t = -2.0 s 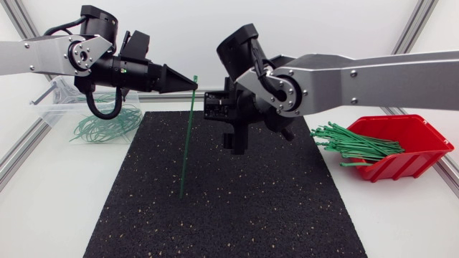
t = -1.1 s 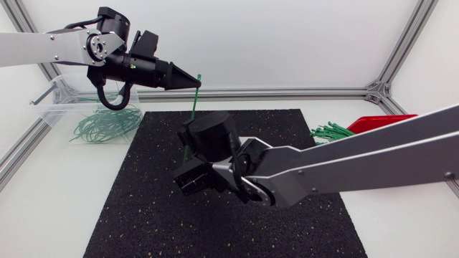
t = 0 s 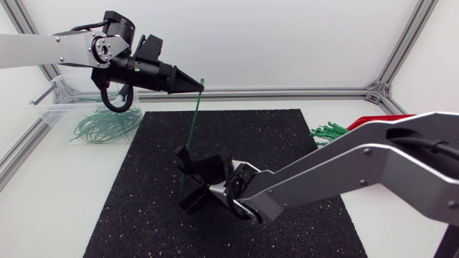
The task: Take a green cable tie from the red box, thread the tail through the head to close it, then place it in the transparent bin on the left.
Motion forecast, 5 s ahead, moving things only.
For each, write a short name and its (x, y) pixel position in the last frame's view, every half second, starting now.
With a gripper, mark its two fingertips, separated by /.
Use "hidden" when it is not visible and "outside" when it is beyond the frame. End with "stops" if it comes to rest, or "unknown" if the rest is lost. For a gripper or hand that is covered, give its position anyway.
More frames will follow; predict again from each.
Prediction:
green cable tie: (192, 135) (192, 135) (191, 136) (190, 136) (189, 137) (187, 138) (186, 139) (185, 134) (188, 129) (200, 116) (208, 112)
robot's left gripper: (205, 90)/(205, 90) (205, 90)/(205, 90) (205, 90)/(205, 90) (204, 90)/(204, 90) (204, 91)/(204, 91) (204, 92)/(204, 92) (203, 93)/(203, 93) (198, 88)/(198, 88) (192, 85)/(192, 85) (196, 79)/(196, 79) (203, 89)/(203, 89)
robot's right gripper: (188, 167)/(180, 160) (183, 178)/(177, 172) (182, 179)/(177, 175) (176, 179)/(173, 176) (174, 179)/(170, 176) (167, 180)/(164, 178) (164, 177)/(163, 176) (162, 171)/(162, 171) (166, 158)/(166, 158) (189, 130)/(189, 130) (206, 125)/(206, 125)

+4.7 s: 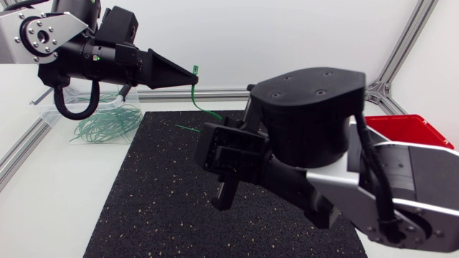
green cable tie: (204, 111) (211, 113) (217, 113) (219, 120) (221, 134) (223, 132) (230, 132) (231, 134) (229, 139) (227, 136) (221, 125)
robot's left gripper: (198, 83)/(198, 83) (205, 87)/(205, 87) (211, 84)/(211, 84) (215, 93)/(215, 93) (214, 97)/(214, 97) (214, 95)/(214, 95) (214, 95)/(214, 95) (213, 95)/(213, 95) (217, 96)/(217, 96) (216, 94)/(216, 94) (213, 87)/(213, 87)
robot's right gripper: (200, 132)/(200, 132) (211, 132)/(211, 132) (222, 134)/(222, 134) (221, 139)/(221, 139) (218, 152)/(218, 152) (221, 140)/(221, 140) (237, 133)/(237, 133) (231, 124)/(231, 124) (221, 133)/(221, 133) (219, 124)/(219, 124) (208, 97)/(208, 97)

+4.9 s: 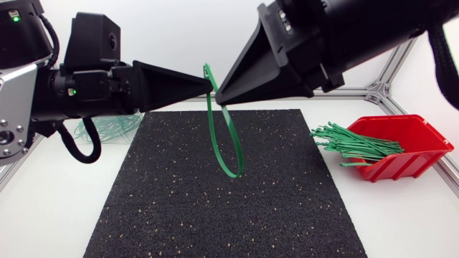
green cable tie: (223, 127) (215, 117) (222, 122) (226, 112) (224, 119) (229, 119) (225, 117) (219, 109) (212, 102) (208, 98) (207, 98)
robot's left gripper: (214, 88)/(214, 88) (213, 85)/(213, 85) (215, 87)/(215, 87) (221, 86)/(221, 86) (226, 82)/(226, 82) (227, 75)/(227, 75) (226, 73)/(226, 73) (221, 68)/(221, 68) (223, 68)/(223, 68) (221, 68)/(221, 68) (219, 66)/(219, 66)
robot's right gripper: (212, 103)/(212, 103) (199, 90)/(199, 90) (210, 93)/(210, 93) (211, 74)/(211, 74) (205, 82)/(205, 82) (214, 82)/(214, 82) (204, 81)/(204, 81) (196, 57)/(196, 57) (188, 45)/(188, 45) (188, 37)/(188, 37) (190, 36)/(190, 36)

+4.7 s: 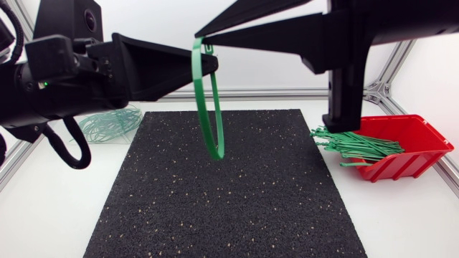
green cable tie: (207, 98) (207, 98) (208, 99) (208, 102) (209, 102) (206, 104) (204, 101) (211, 99) (211, 100) (209, 101) (209, 110)
robot's left gripper: (219, 66)/(219, 66) (218, 65)/(218, 65) (220, 69)/(220, 69) (220, 68)/(220, 68) (220, 68)/(220, 68) (219, 69)/(219, 69) (218, 71)/(218, 71) (216, 72)/(216, 72) (215, 70)/(215, 70) (214, 77)/(214, 77) (211, 78)/(211, 78)
robot's right gripper: (190, 38)/(190, 38) (190, 35)/(190, 35) (191, 47)/(191, 47) (190, 46)/(190, 46) (193, 48)/(193, 48) (191, 51)/(191, 51) (200, 47)/(200, 47) (199, 44)/(201, 53) (222, 33)/(225, 53) (209, 62)/(213, 77) (204, 68)/(207, 83)

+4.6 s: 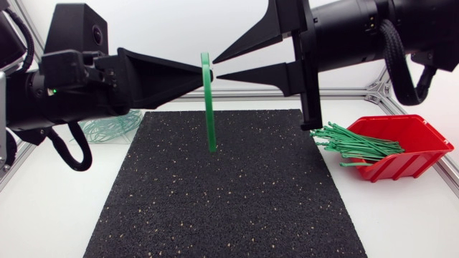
green cable tie: (209, 102) (209, 112) (209, 123) (209, 132) (212, 134) (214, 135) (213, 134) (213, 133) (216, 136) (202, 109) (129, 39)
robot's left gripper: (214, 78)/(214, 78) (209, 76)/(209, 76) (208, 93)/(208, 93) (214, 111)/(214, 111) (216, 112)/(216, 112) (217, 112)/(217, 112) (217, 112)/(217, 112) (215, 116)/(215, 116) (215, 118)/(215, 118) (198, 94)/(198, 94) (122, 31)/(122, 31)
robot's right gripper: (209, 62)/(213, 77) (202, 65)/(206, 80) (205, 60)/(209, 75) (205, 81)/(211, 93) (207, 80)/(212, 92) (202, 86)/(205, 92) (203, 88)/(203, 88) (198, 95)/(198, 95) (193, 99)/(200, 109) (208, 78)/(230, 105) (251, 59)/(276, 85)

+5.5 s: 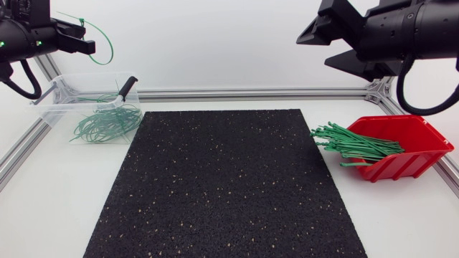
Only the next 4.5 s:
green cable tie: (93, 37) (85, 54) (90, 78) (104, 112) stops
robot's left gripper: (86, 31)/(86, 31) (74, 42)/(75, 42) (53, 41)/(85, 53) (34, 27)/(74, 43) (22, 27)/(67, 40) (21, 42)/(70, 53) (10, 64)/(63, 74) (4, 99)/(59, 105) (33, 139)/(80, 142) (53, 161)/(94, 162)
robot's right gripper: (293, 40)/(323, 63) (316, 34)/(349, 55) (339, 31)/(373, 51) (373, 35)/(410, 52) (397, 39)/(438, 53) (394, 69)/(437, 78) (396, 99)/(439, 106) (384, 129)/(427, 132) (370, 145)/(410, 147) (360, 156)/(399, 156)

